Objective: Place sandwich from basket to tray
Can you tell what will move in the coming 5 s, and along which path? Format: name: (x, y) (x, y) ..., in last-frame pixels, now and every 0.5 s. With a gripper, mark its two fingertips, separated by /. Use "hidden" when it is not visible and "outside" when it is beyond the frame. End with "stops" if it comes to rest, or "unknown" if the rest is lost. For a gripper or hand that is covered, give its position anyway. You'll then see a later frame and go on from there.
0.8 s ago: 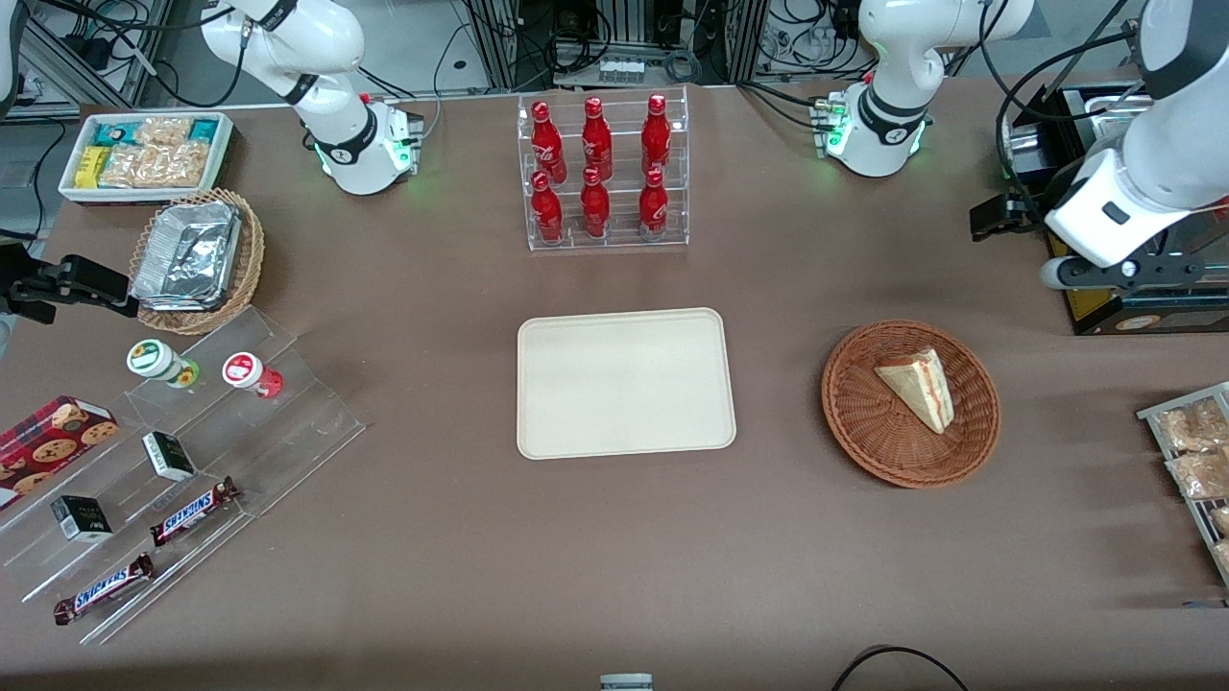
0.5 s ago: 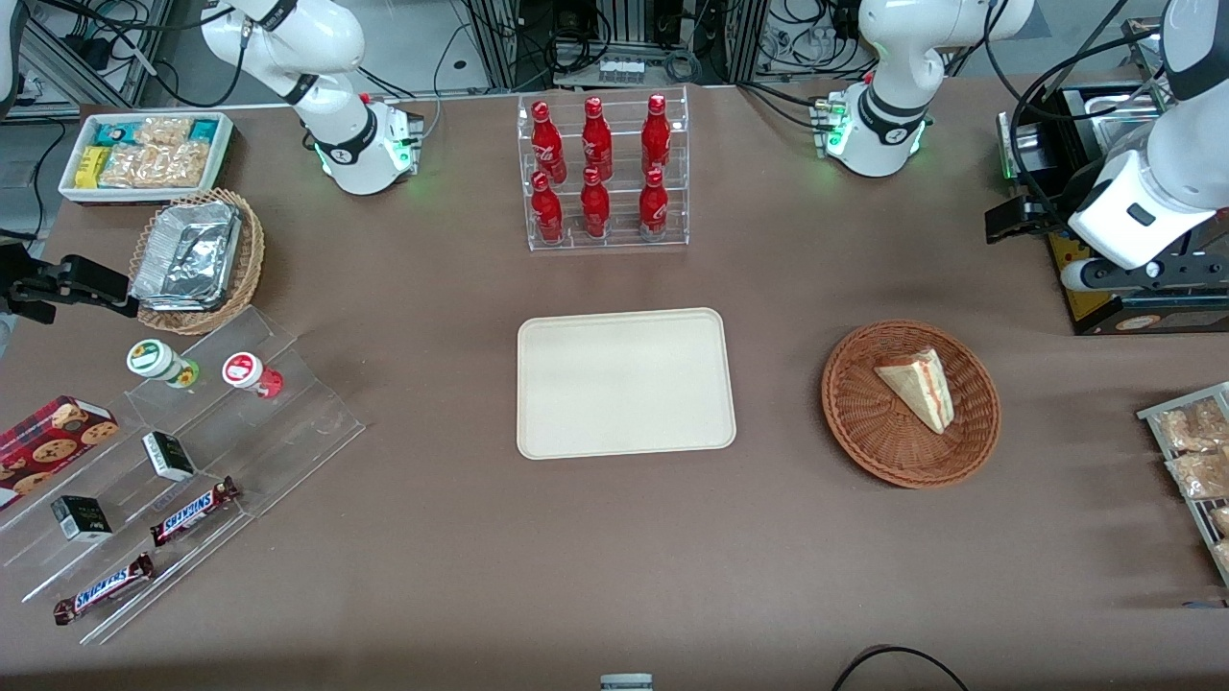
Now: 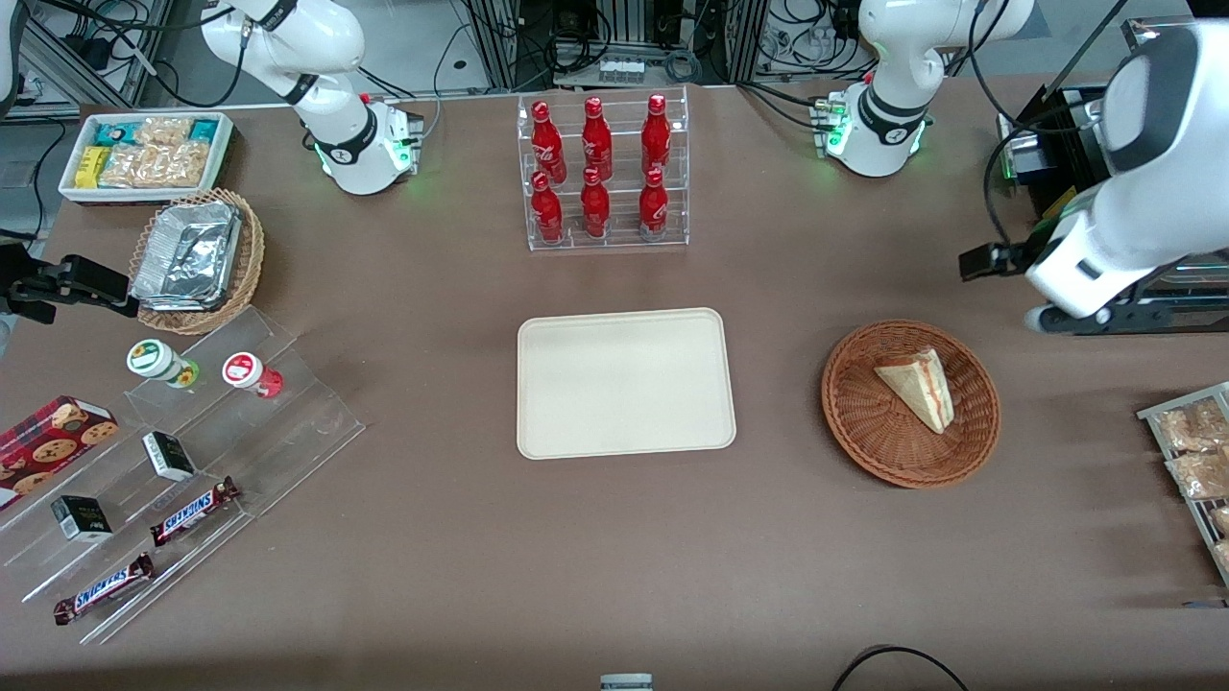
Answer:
wedge sandwich: (920, 388) (920, 388) (920, 388) (920, 388) (920, 388) (920, 387) (920, 384) (869, 376) (771, 379) (716, 381) (674, 383)
gripper: (966, 276)/(1036, 272) (936, 321)/(998, 316) (920, 361)/(971, 336) (912, 370)/(957, 341) (905, 379)/(946, 349) (910, 384)/(938, 359) (916, 372)/(926, 362) (874, 359)/(881, 355) (768, 344)/(777, 342) (679, 352)/(687, 351) (635, 360)/(643, 359)

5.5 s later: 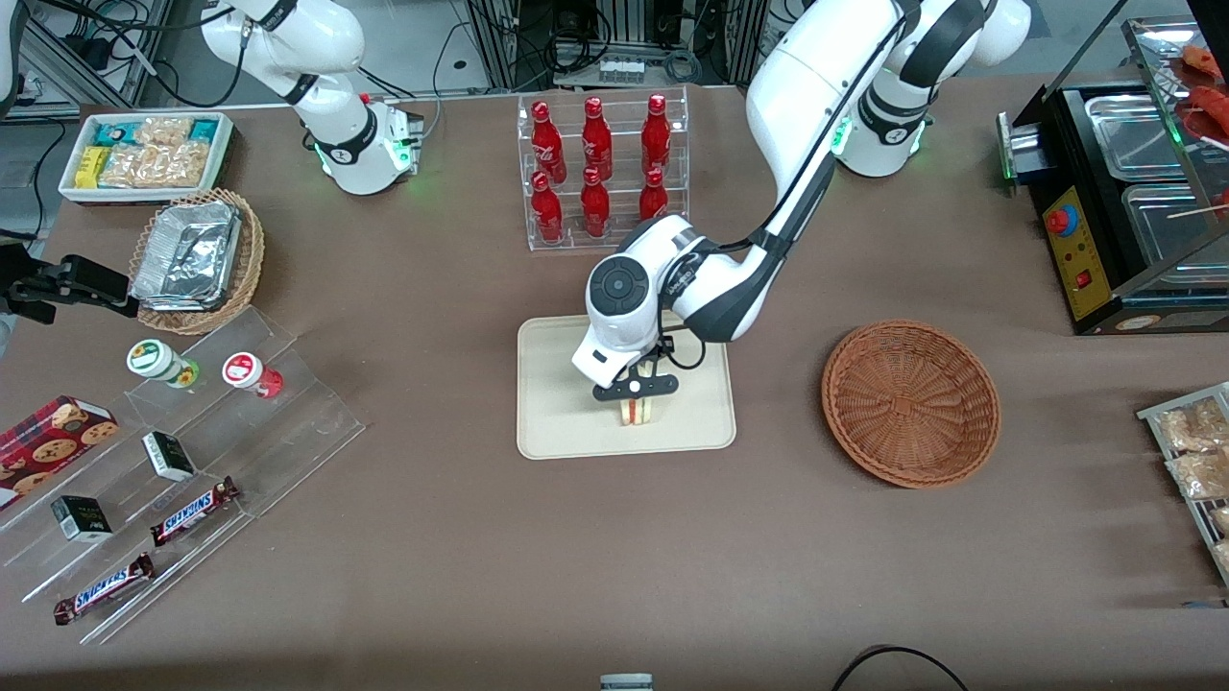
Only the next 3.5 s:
gripper: (631, 364)/(639, 363) (630, 365)/(639, 364) (610, 365)/(654, 357) (605, 349)/(661, 344) (686, 363)/(747, 367) (794, 355)/(859, 363) (879, 329)/(947, 336) (939, 298)/(1007, 304)

